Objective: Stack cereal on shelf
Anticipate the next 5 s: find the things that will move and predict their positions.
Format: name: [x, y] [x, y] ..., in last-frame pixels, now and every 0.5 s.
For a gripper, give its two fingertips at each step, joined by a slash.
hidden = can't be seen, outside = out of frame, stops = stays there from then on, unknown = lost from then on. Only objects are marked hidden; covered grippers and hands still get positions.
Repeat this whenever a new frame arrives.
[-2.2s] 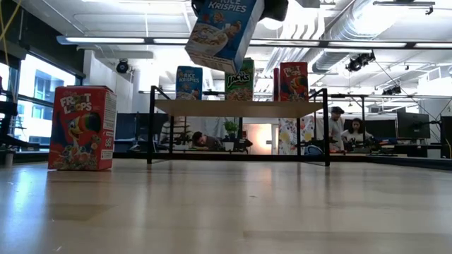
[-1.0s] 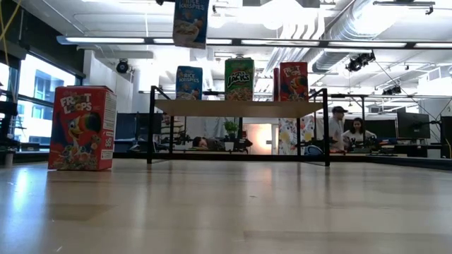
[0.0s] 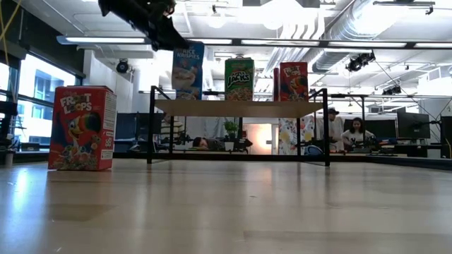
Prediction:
blue Rice Krispies box: [188, 65] [184, 76] [186, 79] stops
robot's left gripper: [188, 51]/[189, 47] [184, 61]/[185, 58] [188, 66]/[189, 64] [188, 67]/[188, 65] [188, 67]/[188, 65] [186, 69]/[186, 67] [185, 69]/[185, 66] [183, 71]/[184, 67] [173, 53]/[175, 49] [152, 29]/[152, 21] [130, 36]/[126, 19]
robot's right gripper: outside [311, 8]/[318, 21] [310, 16]/[317, 28] stops

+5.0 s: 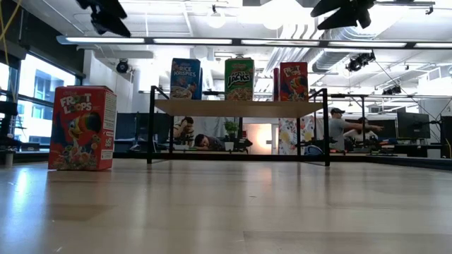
red Froot Loops box: [83, 128] [83, 128] [83, 128] [83, 128] [83, 128] [83, 128] [80, 127] [110, 103] [148, 74] [186, 44] [190, 44]
robot's left gripper: [130, 36]/[126, 19] [105, 50]/[99, 33] [91, 71]/[75, 55] [100, 88]/[80, 78] [104, 104]/[84, 96] [100, 107]/[84, 99] [97, 105]/[89, 101] [107, 90]/[99, 85] [156, 56]/[151, 48] [181, 28]/[178, 18] [186, 26]/[185, 16]

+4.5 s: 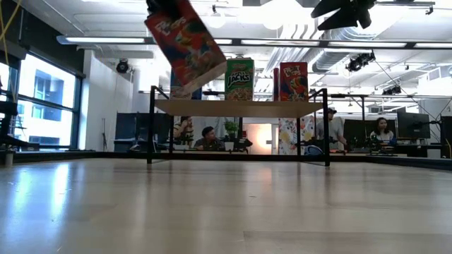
red Froot Loops box: [186, 44] [190, 44] [194, 44] [193, 44] [193, 44] [193, 43] [204, 37] [217, 28] [224, 21] [227, 20] [228, 19]
robot's left gripper: [181, 28]/[178, 18] [186, 26]/[185, 16] [185, 28]/[187, 18] [185, 28]/[187, 18] [185, 27]/[186, 18] [186, 27]/[186, 18] [196, 20]/[196, 11] [206, 11]/[207, 1] [211, 7]/outside [214, 6]/outside [215, 4]/outside
robot's right gripper: [310, 16]/[317, 29] [309, 14]/[317, 29] [309, 15]/[319, 30] outside outside outside outside/[232, 5] outside/[224, 16] outside/[224, 14] outside/[226, 17] outside/[226, 14]

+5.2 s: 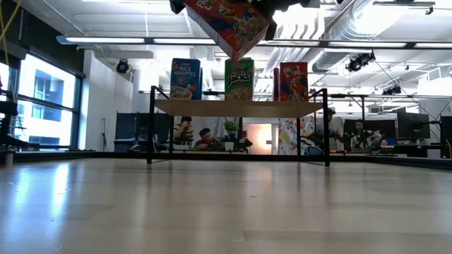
red Froot Loops box: [228, 19] [229, 20] [231, 20] [232, 20] hidden hidden [334, 0] [329, 2] [309, 14] [294, 22] [292, 26]
robot's left gripper: [216, 5]/outside [216, 9]/outside outside outside outside [150, 9]/outside [150, 12]/[154, 2] stops
robot's right gripper: outside/[226, 15] outside/[226, 15] outside/[230, 19] outside/[234, 9] outside outside outside outside outside [287, 9]/[290, 17] [286, 8]/[288, 17]

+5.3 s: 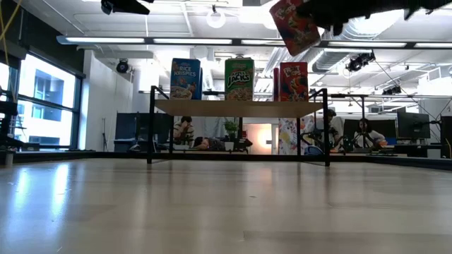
red Froot Loops box: [295, 26] [297, 47] [289, 61] [288, 70] [290, 74] [292, 76] [294, 76] stops
robot's right gripper: [296, 9]/[297, 18] [299, 34]/[300, 42] [289, 49]/[292, 56] [285, 61]/[289, 66] [285, 65]/[290, 71] [289, 63]/[294, 69] [295, 67]/[300, 74] [296, 70]/[302, 75] [303, 65]/[310, 72] [315, 60]/[322, 69] [313, 52]/[316, 66]

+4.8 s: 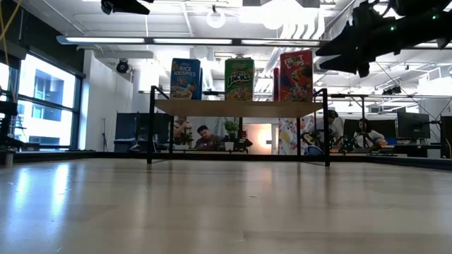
robot's right gripper: [315, 54]/[318, 66] [301, 58]/[306, 71] [298, 73]/[306, 83] [296, 67]/[304, 78] [285, 74]/[294, 86] [286, 75]/[295, 86] [282, 56]/[289, 68] [313, 19]/[317, 36] outside/[377, 6] outside outside

